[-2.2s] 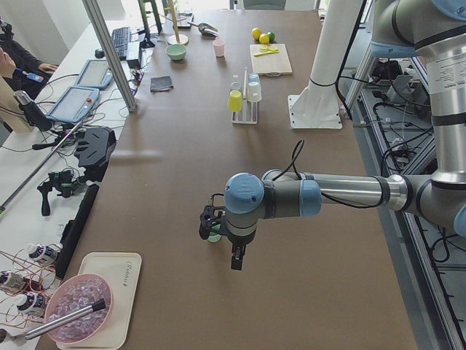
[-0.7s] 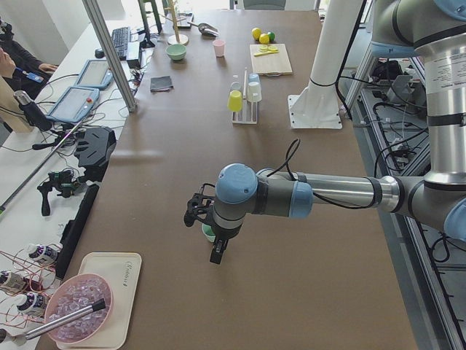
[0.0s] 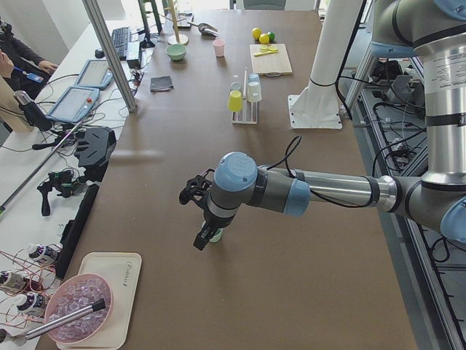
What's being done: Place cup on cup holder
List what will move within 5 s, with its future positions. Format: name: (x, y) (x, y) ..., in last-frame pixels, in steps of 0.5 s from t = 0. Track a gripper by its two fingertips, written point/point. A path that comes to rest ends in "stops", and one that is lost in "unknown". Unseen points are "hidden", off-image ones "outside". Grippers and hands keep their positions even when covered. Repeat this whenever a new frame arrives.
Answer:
robot's left gripper: (202, 245)/(219, 222) (188, 222)/(206, 203) (177, 185)/(199, 176) (182, 186)/(207, 185) (195, 189)/(218, 190) (205, 197)/(227, 198) (209, 211)/(231, 213) (208, 213)/(230, 215) (203, 217)/(224, 221) (204, 221)/(225, 224) (204, 223)/(225, 227)
robot's right gripper: (235, 7)/(234, 1) (233, 6)/(232, 0) (230, 6)/outside (226, 9)/(223, 2) (226, 17)/(222, 10) (229, 28)/(224, 21) (227, 35)/(220, 28) (222, 40)/(214, 33) (222, 46)/(213, 39) (218, 48)/(208, 43) (220, 50)/(210, 46)

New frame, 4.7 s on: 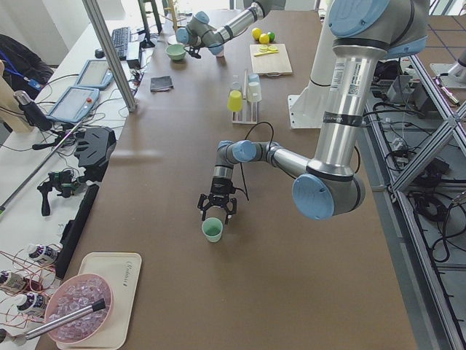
green cup: (212, 230) (212, 230) (212, 230) (213, 231) (214, 232) (214, 233) (214, 235) (213, 237) (212, 238) (209, 240) (194, 221)
robot's left gripper: (204, 221)/(225, 225) (205, 225)/(226, 228) (205, 229)/(226, 233) (205, 231)/(226, 234) (205, 235)/(227, 239) (205, 237)/(226, 241) (203, 237)/(225, 242) (204, 241)/(225, 246) (203, 243)/(225, 248) (201, 246)/(218, 251) (177, 224)/(195, 230)

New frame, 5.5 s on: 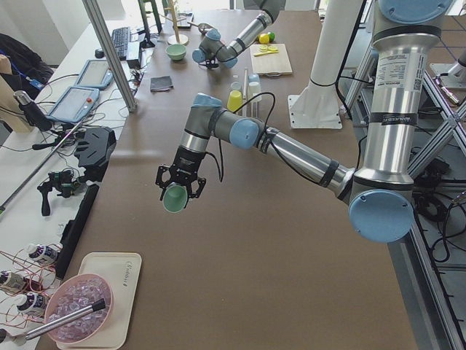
green cup: (175, 198) (175, 201) (174, 194) (171, 170) (175, 143) (192, 114) (225, 105) (256, 96) (256, 90) (256, 84) (256, 80)
pink cup: hidden hidden hidden hidden hidden (219, 41) (220, 45) (220, 49) (219, 54) (218, 59) (219, 63)
robot's left gripper: (163, 200)/(183, 207) (156, 208)/(175, 208) (168, 205)/(182, 194) (172, 182)/(184, 168) (165, 153)/(181, 143) (186, 121)/(203, 117) (230, 108)/(246, 105) (248, 96)/(263, 94) (245, 79)/(259, 78) (250, 79)/(263, 78) (248, 82)/(261, 82)
robot's right gripper: (228, 49)/(216, 49) (227, 49)/(216, 49) (226, 49)/(217, 48) (226, 47)/(217, 47) (225, 43)/(216, 42) (228, 41)/(218, 39) (227, 47)/(217, 44) (227, 52)/(216, 50) (225, 53)/(214, 52) (220, 62)/(209, 60) (225, 67)/(214, 65)

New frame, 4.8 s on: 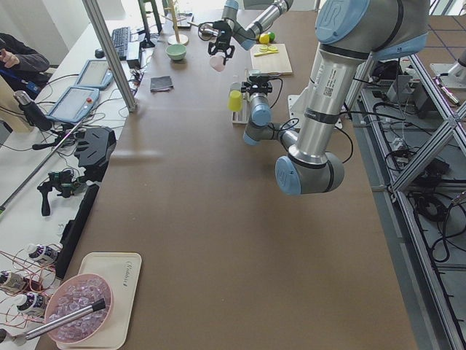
green cup: (256, 80) (256, 81) (257, 82) (257, 83) (257, 84) (257, 88) (258, 91) (257, 97) stops
pink cup: (218, 63) (223, 63) (226, 65) (230, 67) (232, 69) (233, 70) (234, 71) (234, 79) stops
robot's left gripper: (249, 80)/(262, 80) (249, 83)/(262, 83) (251, 83)/(264, 83) (251, 84)/(264, 85) (250, 85)/(263, 86) (249, 85)/(265, 86) (248, 84)/(265, 86) (246, 84)/(263, 85) (238, 84)/(256, 85) (216, 94)/(234, 94) (196, 125)/(213, 121)
robot's right gripper: (223, 66)/(212, 64) (229, 66)/(218, 65) (232, 63)/(220, 62) (235, 67)/(223, 65) (239, 72)/(227, 71) (240, 72)/(228, 71) (241, 72)/(229, 71) (243, 70)/(228, 69) (240, 63)/(225, 63) (232, 52)/(221, 54) (228, 43)/(223, 43)

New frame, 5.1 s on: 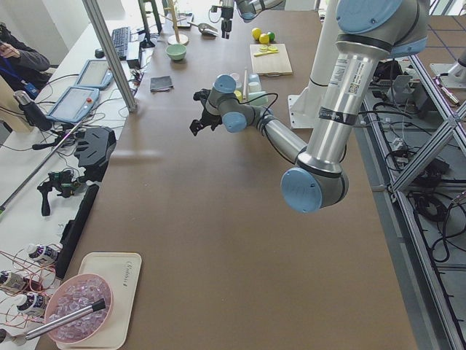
robot's left gripper: (195, 134)/(212, 130) (199, 168)/(214, 159) (211, 203)/(221, 187) (214, 236)/(218, 212) (219, 249)/(219, 223) stops
robot's right gripper: (227, 42)/(223, 41) (223, 36)/(221, 33) (227, 28)/(226, 23) (233, 11)/(233, 5) (238, 4)/outside (239, 0)/outside outside (239, 1)/outside (237, 1)/outside (238, 3)/outside (239, 4)/outside

